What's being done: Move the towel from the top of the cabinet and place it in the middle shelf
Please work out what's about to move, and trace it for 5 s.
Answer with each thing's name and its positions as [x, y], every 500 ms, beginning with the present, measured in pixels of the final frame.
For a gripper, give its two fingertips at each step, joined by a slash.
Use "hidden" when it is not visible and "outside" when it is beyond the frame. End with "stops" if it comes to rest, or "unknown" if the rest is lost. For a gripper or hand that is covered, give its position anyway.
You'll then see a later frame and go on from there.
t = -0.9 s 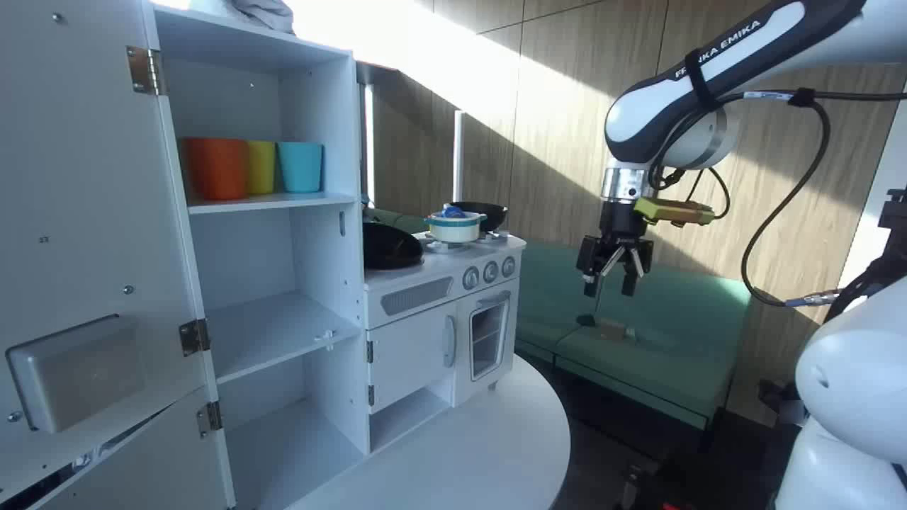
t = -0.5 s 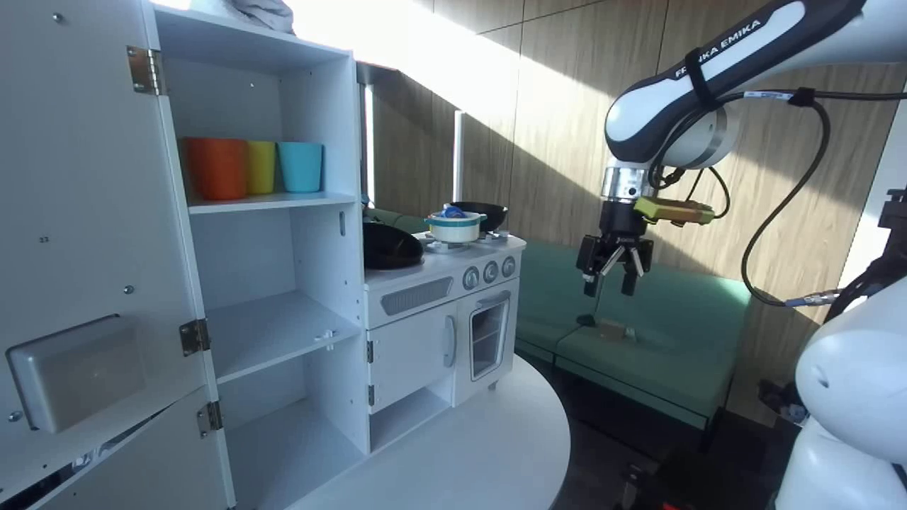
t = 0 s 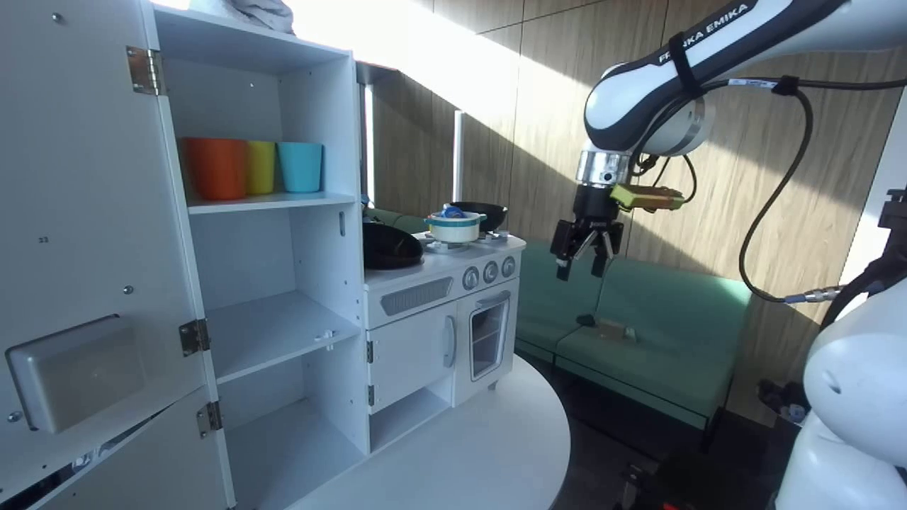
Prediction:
white towel: [256, 10] [256, 10] [256, 10] [256, 10] [253, 9] [243, 7] [238, 7] [228, 6] [217, 3] [250, 6] [330, 13]
gripper: [596, 275]/[565, 279] [519, 181]/[492, 188] [444, 88]/[418, 95] outside outside [253, 15]/[208, 4] [271, 26]/[222, 8] [261, 35]/[213, 21] [233, 30]/[211, 24] outside outside

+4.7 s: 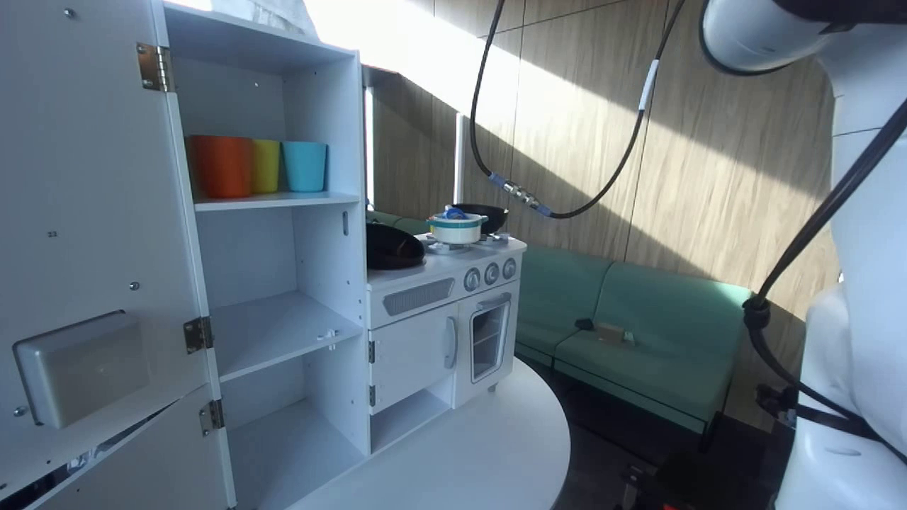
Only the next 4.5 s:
white towel: [269, 7] [384, 19] [444, 80] [476, 166] [484, 247] [423, 301] [349, 312] [293, 294] [282, 299] [283, 305]
gripper: outside outside outside [518, 118]/[518, 120] [492, 216]/[497, 221] [429, 274]/[436, 281] [357, 286]/[364, 295] [309, 254]/[314, 265] [298, 272]/[302, 283] [300, 277]/[304, 287]

